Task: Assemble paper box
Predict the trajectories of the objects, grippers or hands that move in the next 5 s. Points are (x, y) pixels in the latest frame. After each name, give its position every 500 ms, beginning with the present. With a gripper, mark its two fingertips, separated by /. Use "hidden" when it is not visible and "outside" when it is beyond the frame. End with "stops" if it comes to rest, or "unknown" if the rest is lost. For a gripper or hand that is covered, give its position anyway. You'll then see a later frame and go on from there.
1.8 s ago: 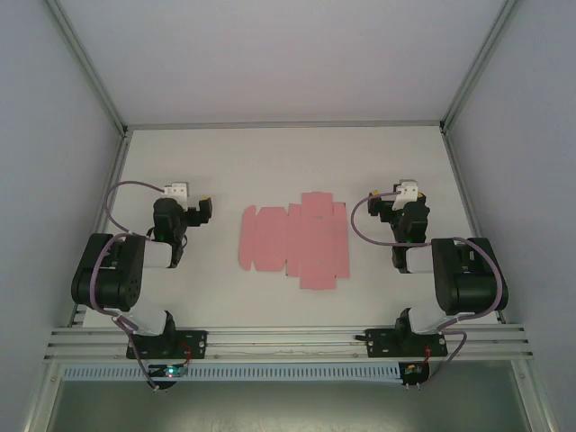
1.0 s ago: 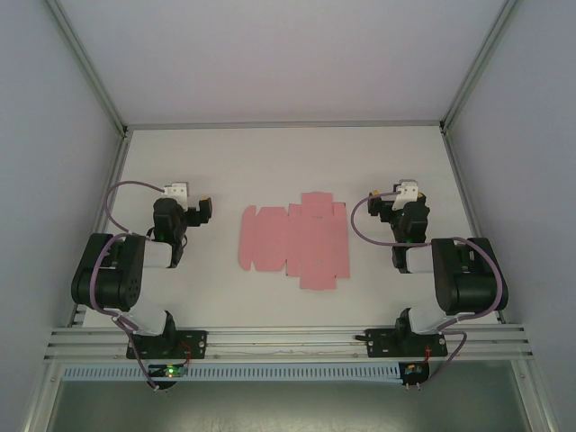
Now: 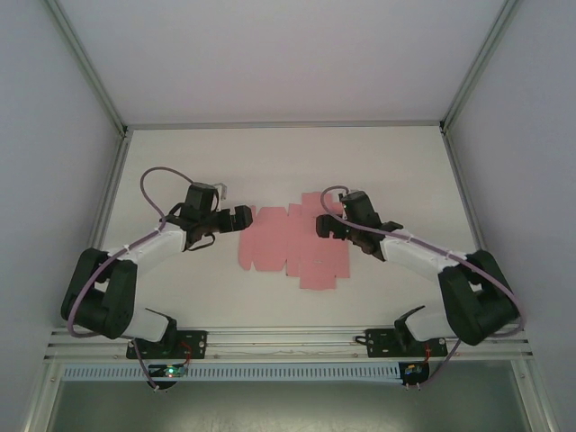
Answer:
pink paper box: (296, 239) (296, 239) (302, 239) (307, 237) (305, 224) (304, 217) (304, 210) (303, 204) (293, 219) (282, 232) (283, 239)
robot's left gripper: (222, 218)/(249, 214) (237, 232)/(260, 225) (256, 229)/(274, 222) (271, 221)/(276, 219) (270, 210)/(271, 210) (267, 202)/(267, 202) (261, 207)/(261, 208) (254, 204)/(255, 205) (211, 209)/(241, 209) (202, 211)/(234, 210) (213, 205)/(243, 205)
robot's right gripper: (322, 220)/(350, 220) (327, 227)/(351, 231) (328, 227)/(350, 231) (327, 227)/(350, 231) (341, 221)/(366, 226) (349, 222)/(368, 220) (345, 224)/(355, 218) (352, 220)/(352, 220) (339, 228)/(340, 228) (324, 220)/(324, 220) (308, 219)/(308, 219)

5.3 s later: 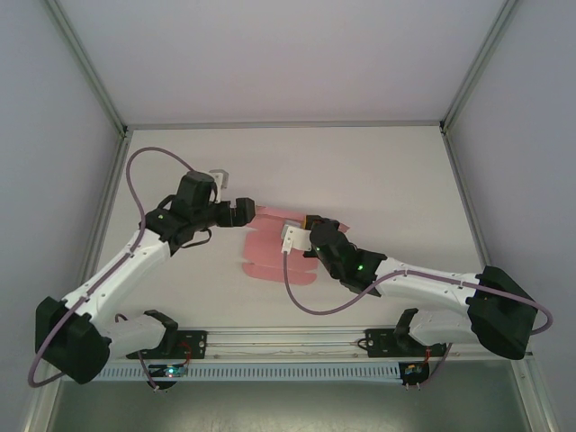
pink paper box: (289, 242) (288, 242) (278, 239) (273, 236) (277, 237) (276, 235) (274, 233) (272, 236) (271, 239) (275, 243) (284, 242)
robot's left gripper: (221, 205)/(251, 205) (227, 208)/(257, 209) (233, 211)/(264, 212) (238, 210)/(268, 208) (215, 209)/(242, 208) (228, 209)/(248, 209) (241, 202)/(249, 203) (247, 207)/(248, 207) (259, 217)/(259, 217) (265, 228)/(265, 228) (242, 218)/(272, 230)

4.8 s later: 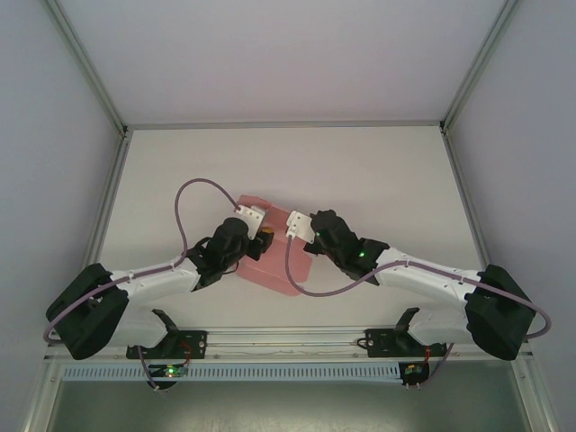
pink paper box: (278, 244) (293, 240) (295, 238) (295, 236) (295, 236) (296, 237) (299, 239) stops
robot's left gripper: (258, 223)/(271, 229) (225, 219)/(256, 229) (221, 225)/(253, 231) (200, 211)/(232, 207) (204, 189)/(233, 182) (224, 194)/(250, 192) (244, 211)/(269, 217) (250, 212)/(275, 220) (227, 210)/(256, 215) (237, 210)/(262, 217) (263, 214)/(276, 222)
robot's right gripper: (307, 219)/(307, 219) (311, 215)/(311, 215) (308, 213)/(308, 213) (307, 206)/(307, 206) (306, 206)/(306, 206) (306, 206)/(306, 206) (307, 206)/(307, 206) stops

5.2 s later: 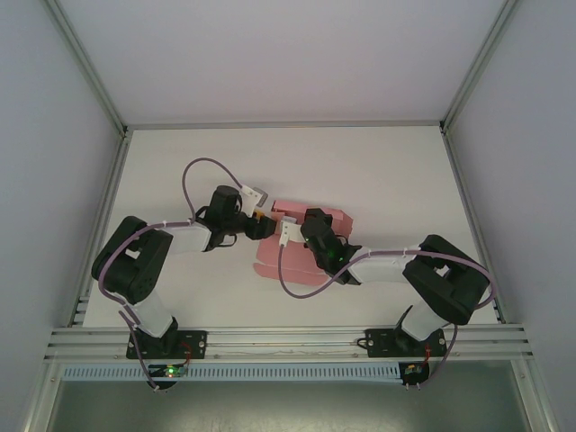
pink paper box: (301, 242) (298, 242) (294, 241) (291, 240) (291, 241) (290, 239) (279, 228) (272, 237) stops
robot's left gripper: (265, 214)/(278, 221) (273, 211)/(279, 214) (273, 207)/(275, 207) (267, 207)/(269, 208) (263, 210)/(269, 212) (266, 210)/(268, 211) (248, 200)/(249, 201) (242, 209)/(243, 209) (243, 212)/(244, 212) stops
robot's right gripper: (310, 210)/(310, 210) (307, 213)/(307, 213) (305, 214)/(305, 214) (301, 214)/(301, 214) (301, 214)/(301, 214) (302, 216)/(303, 212) (300, 204)/(327, 176) (309, 193)/(341, 171) (295, 209)/(321, 184) (288, 199)/(318, 179) (309, 199)/(343, 187)

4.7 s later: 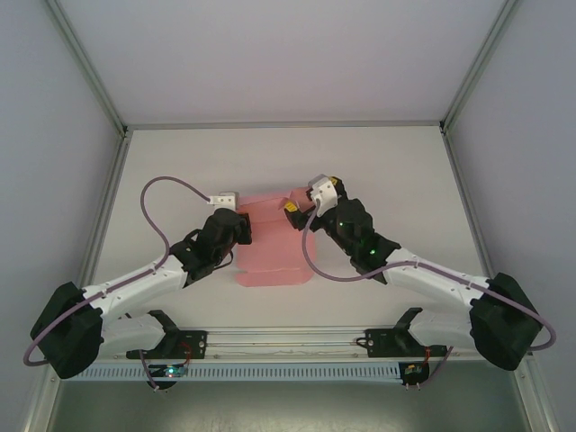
pink paper box: (275, 238) (274, 240) (273, 242) (272, 244) (271, 246) (272, 246) (273, 248) (272, 251) (270, 253) (271, 252) (278, 246)
robot's left gripper: (245, 214)/(246, 214) (240, 216)/(241, 216) (240, 217)/(241, 217) (242, 219)/(243, 219) (242, 223)/(243, 223) (242, 223)/(243, 223) (243, 226)/(244, 225) stops
robot's right gripper: (290, 199)/(320, 180) (323, 216)/(356, 207) (321, 230)/(352, 222) (307, 223)/(337, 212) (294, 226)/(324, 213) (309, 219)/(342, 207) (347, 208)/(377, 202) (321, 222)/(336, 213) (300, 233)/(310, 223) (287, 229)/(298, 217) (292, 218)/(298, 213)

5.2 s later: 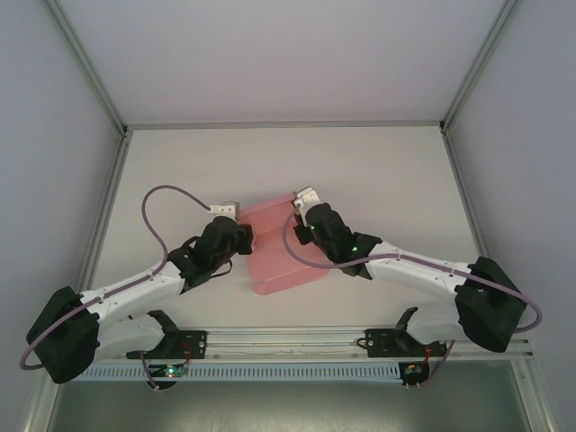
pink paper box: (282, 243) (287, 236) (284, 241) (281, 237) (267, 241) (268, 247) (287, 238) (288, 235) (279, 232) (269, 228) (258, 224)
robot's left gripper: (249, 227)/(250, 226) (250, 221)/(251, 220) (248, 225)/(250, 225) (249, 215)/(250, 215) (256, 202)/(257, 202) (272, 215)/(272, 216) (285, 208)/(287, 220) (291, 188)/(303, 217) (227, 189)/(260, 202) (183, 229)/(219, 228) (183, 234)/(218, 232)
robot's right gripper: (301, 208)/(302, 208) (309, 196)/(309, 196) (303, 202)/(308, 200) (287, 225)/(312, 203) (344, 228)/(375, 219) (348, 238)/(379, 231) (348, 240)/(380, 232) (341, 239)/(372, 230) (294, 220)/(315, 198) (276, 221)/(289, 201) (282, 216)/(284, 213)

